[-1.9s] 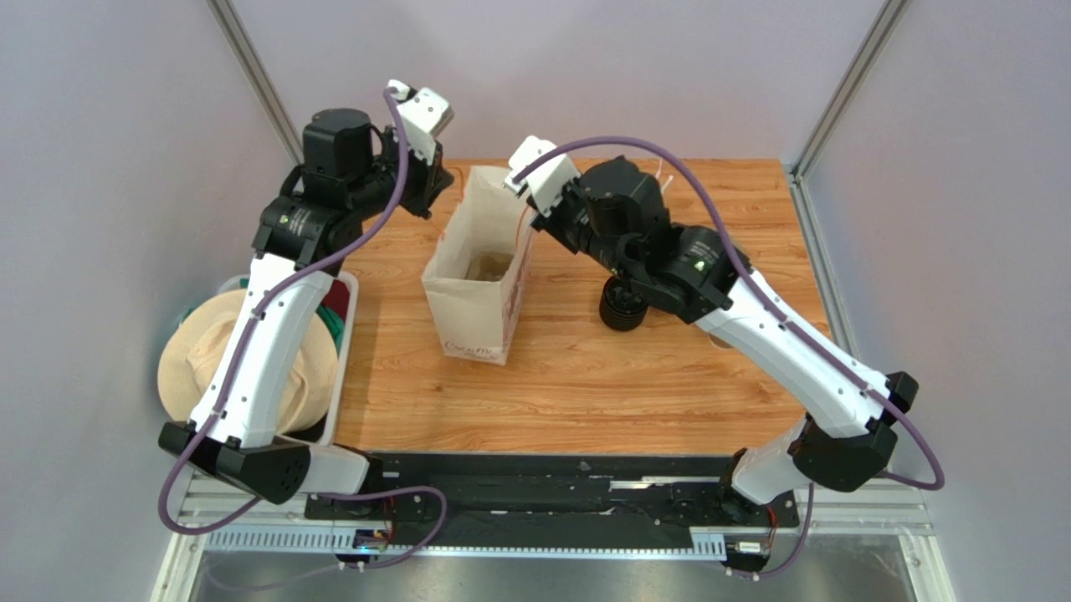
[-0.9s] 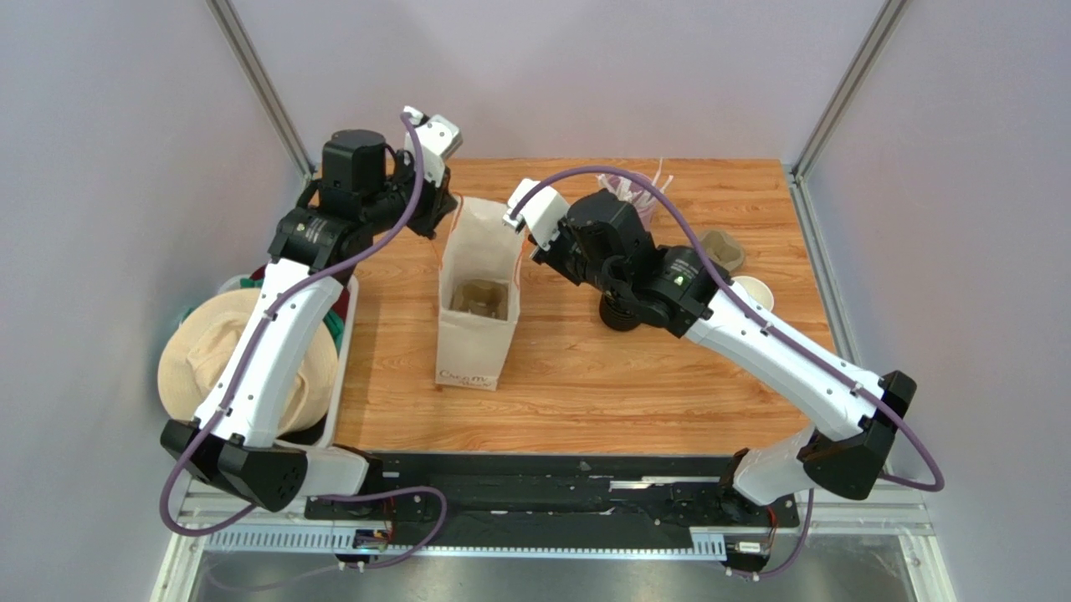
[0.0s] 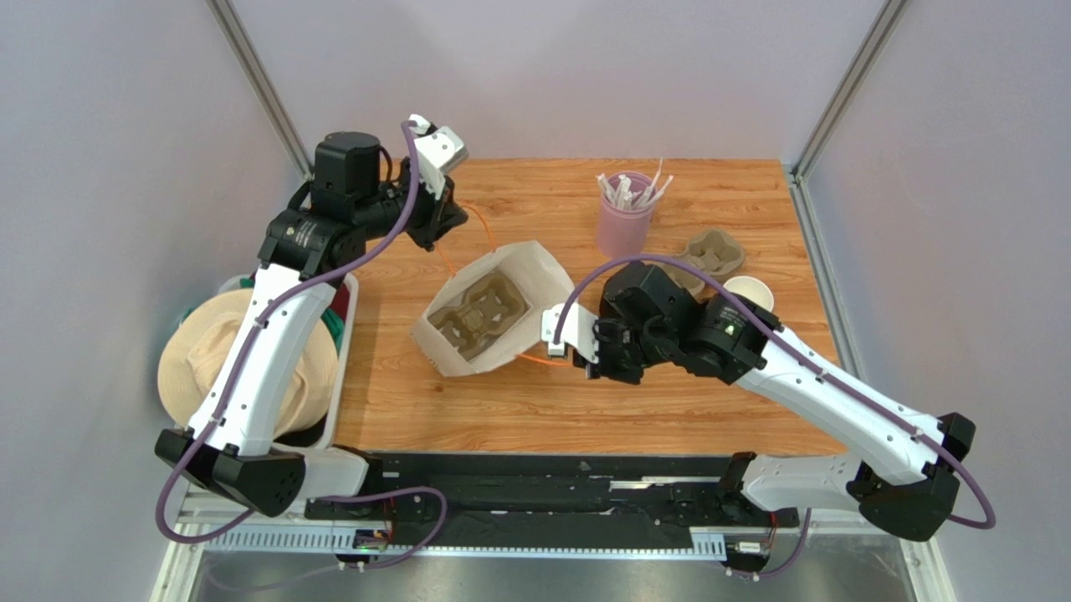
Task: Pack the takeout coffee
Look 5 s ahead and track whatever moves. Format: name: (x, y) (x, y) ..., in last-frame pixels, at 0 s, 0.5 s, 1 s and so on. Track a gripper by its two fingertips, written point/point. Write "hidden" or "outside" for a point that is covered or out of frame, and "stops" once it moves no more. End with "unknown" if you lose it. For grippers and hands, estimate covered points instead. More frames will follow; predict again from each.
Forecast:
paper bag with orange handles: (492, 309) (494, 344) (478, 338) (474, 304) (471, 287) (452, 274) (424, 252) stops
brown pulp cup carrier: (479, 316) (484, 334) hidden (465, 308) (466, 301) (451, 290) (428, 268) hidden hidden hidden hidden
robot's left gripper: (467, 216)/(467, 216) (485, 263)/(485, 263) (496, 292)/(496, 292) (484, 234)/(484, 234) (452, 193)/(452, 193) (420, 171)/(420, 171) (399, 162)/(399, 162) (378, 146)/(428, 167) (418, 148)/(459, 199) (455, 211)/(479, 266) (465, 225)/(484, 282)
robot's right gripper: (588, 369)/(588, 369) (602, 425)/(602, 425) (591, 427)/(591, 427) (573, 351)/(573, 351) (560, 296)/(576, 258) (597, 219)/(633, 183) (621, 208)/(662, 176) (616, 225)/(654, 193) (701, 230)/(738, 213) (764, 279)/(789, 273) (762, 298)/(776, 296)

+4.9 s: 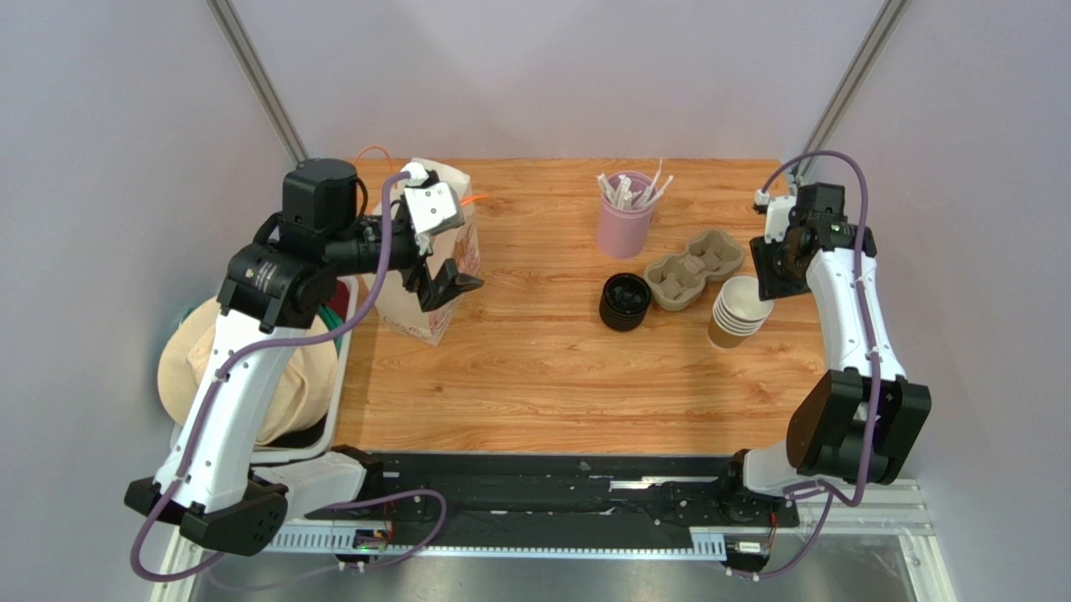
stack of paper cups: (738, 314) (738, 314) (741, 308) (746, 303) (756, 298) stops
single paper cup: (743, 304) (743, 304) (746, 298) (751, 293) (758, 288) (764, 284) (775, 258) (723, 232) (619, 254) (551, 305) (547, 328)
robot's left gripper: (465, 225)/(483, 281) (467, 227)/(485, 283) (469, 228)/(486, 283) (469, 227)/(487, 283) (470, 227)/(487, 282) (470, 227)/(487, 282) (470, 226)/(488, 281) (464, 214)/(487, 267) (411, 174)/(451, 229) (382, 193)/(426, 242) (385, 199)/(427, 247)
robot's right gripper: (763, 297)/(778, 295) (764, 298)/(770, 297) (774, 292)/(774, 292) (781, 288)/(781, 288) (786, 283)/(786, 283) (794, 282)/(794, 282) (809, 258)/(809, 258) (793, 220)/(793, 220) (641, 230)/(641, 230) (567, 284)/(567, 284) (563, 311)/(563, 311)

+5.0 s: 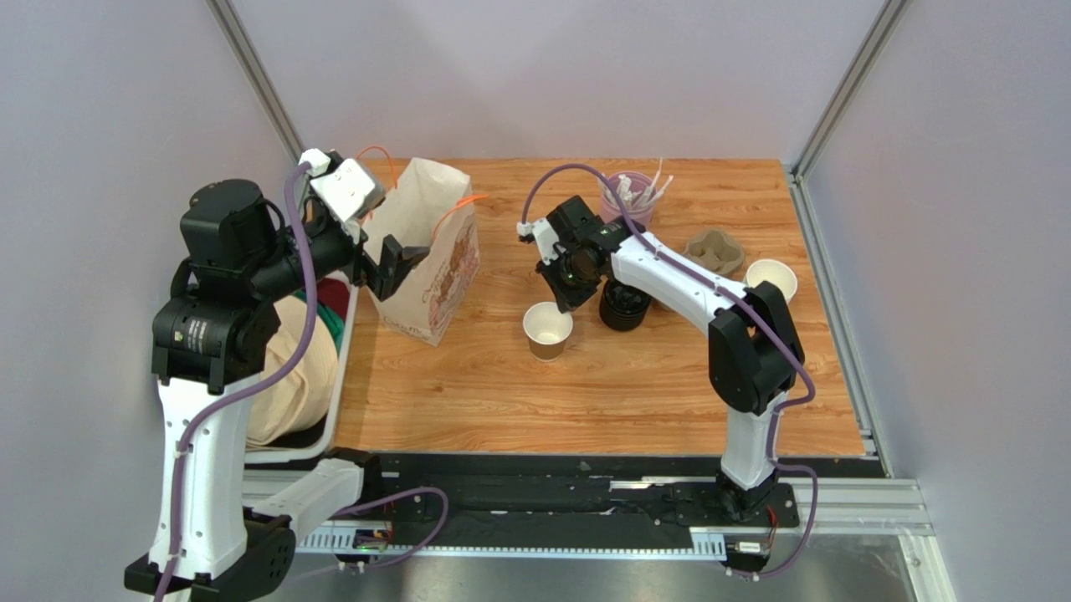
black cup lid: (626, 294) (626, 294) (626, 294) (626, 294) (626, 294) (626, 294) (627, 294) (630, 292) (631, 285) (623, 266) (603, 274)
robot's left gripper: (385, 199)/(428, 247) (388, 201)/(430, 249) (390, 201)/(431, 249) (394, 205)/(434, 252) (392, 208)/(432, 253) (392, 211)/(432, 255) (393, 210)/(432, 255) (394, 209)/(432, 254) (393, 208)/(432, 253) (415, 202)/(448, 254) (429, 213)/(438, 274)
robot's right gripper: (562, 310)/(562, 310) (559, 312)/(567, 305) (585, 281)/(598, 269) (619, 296)/(633, 285) (614, 316)/(631, 300) (616, 321)/(625, 311) (615, 318)/(623, 309) (618, 315)/(620, 313) (618, 304)/(619, 303) (609, 287)/(611, 285) (598, 300)/(599, 297)

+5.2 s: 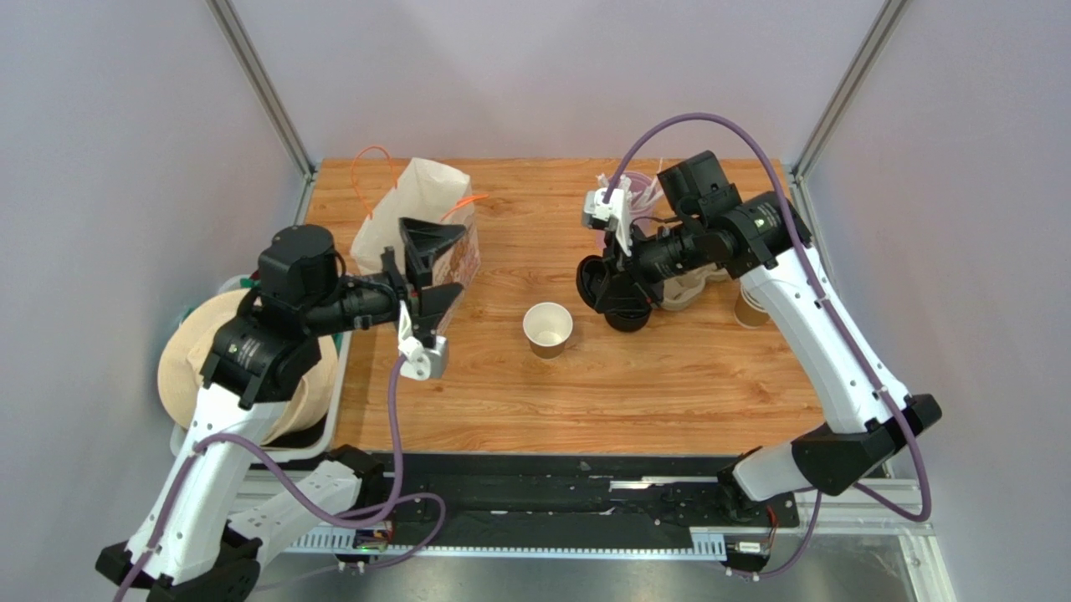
black cup lid: (594, 283) (589, 306) (582, 314) (578, 325) (579, 328) (579, 328) (579, 328) (578, 328) (575, 313) (568, 270) (579, 271)
robot's left gripper: (468, 231)/(465, 285) (563, 264)/(538, 305) (581, 283)/(554, 318) (591, 307)/(565, 334) (591, 325)/(564, 350) (587, 327)/(569, 344) (584, 333)/(572, 344) (581, 336)/(572, 344) (566, 310)/(560, 322) (560, 256)/(562, 270) (575, 248)/(580, 254)
robot's right gripper: (597, 309)/(597, 305) (598, 335)/(598, 331) (593, 345)/(592, 340) (591, 356)/(590, 351) (594, 358)/(593, 352) (591, 359)/(590, 354) (591, 359)/(590, 354) (594, 359)/(592, 341) (634, 303)/(652, 258) (633, 286)/(657, 241) (622, 307)/(644, 254)

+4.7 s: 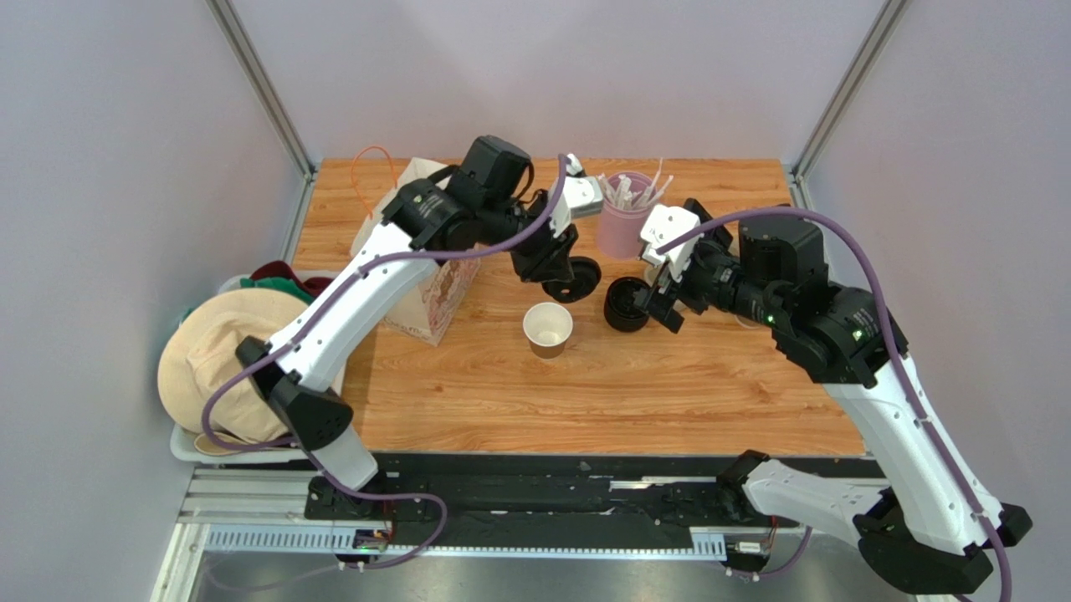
black cup lid: (572, 279) (586, 263) (595, 265) (599, 266) (599, 266) (597, 262) (595, 258) (600, 238) (604, 224) (610, 232) (618, 236)
robot's left gripper: (568, 265)/(572, 275) (585, 246)/(590, 251) (599, 260)/(604, 264) (599, 259)/(603, 264) (599, 261)/(603, 265) (603, 264)/(603, 264) (604, 264)/(604, 264) (607, 226)/(607, 226) (604, 213)/(604, 213) (610, 223)/(610, 223) (617, 229)/(617, 229)
robot's right gripper: (636, 293)/(665, 238) (606, 324)/(617, 281) (583, 312)/(589, 283) (585, 308)/(590, 287) (588, 313)/(593, 291) (594, 323)/(602, 283) (618, 327)/(629, 284) (615, 314)/(625, 268) (613, 309)/(621, 272) (607, 294)/(616, 259) (606, 284)/(612, 263)

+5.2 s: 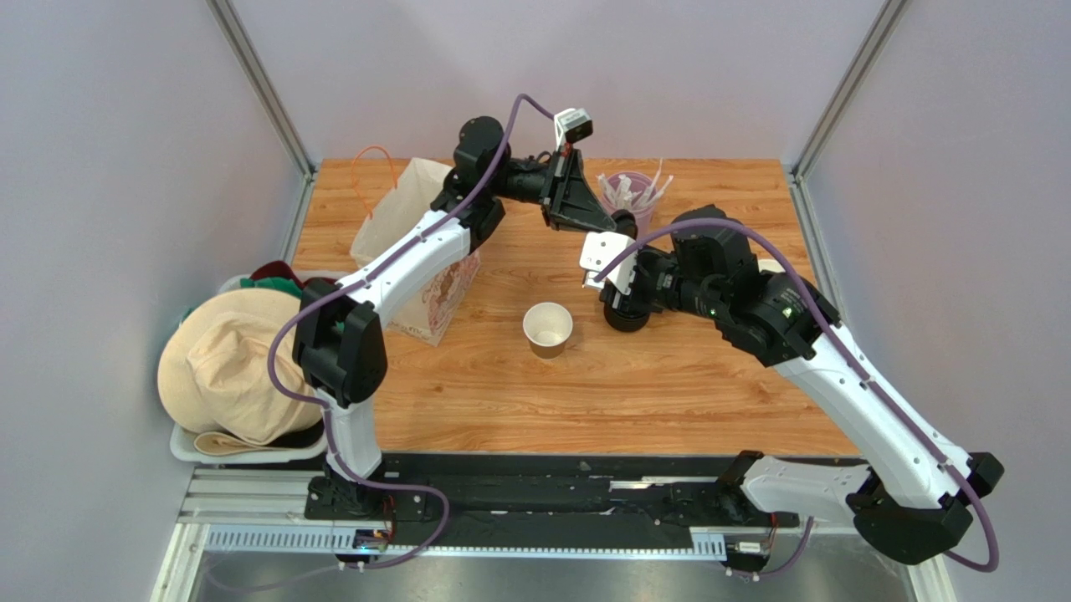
black cup lid: (618, 236) (616, 234) (611, 228) (600, 224) (583, 212) (604, 255) (606, 268) (605, 270) (602, 276) (603, 263) (605, 259)
robot's left gripper: (617, 228)/(617, 228) (617, 227)/(617, 227) (616, 222)/(616, 222) (607, 214)/(607, 214) (583, 212)/(583, 212) (600, 260)/(600, 260) (603, 276)/(603, 276) (602, 277)/(602, 277) (601, 279)/(600, 279) (594, 238)/(588, 239) (596, 231)/(588, 232)
robot's right gripper: (608, 282)/(613, 263) (611, 270)/(614, 261) (604, 268)/(609, 252) (623, 249)/(640, 216) (650, 246)/(676, 199) (619, 271)/(617, 221) (632, 293)/(622, 233) (627, 289)/(619, 253) (624, 279)/(620, 262) (626, 281)/(623, 269) (626, 279)/(625, 278)

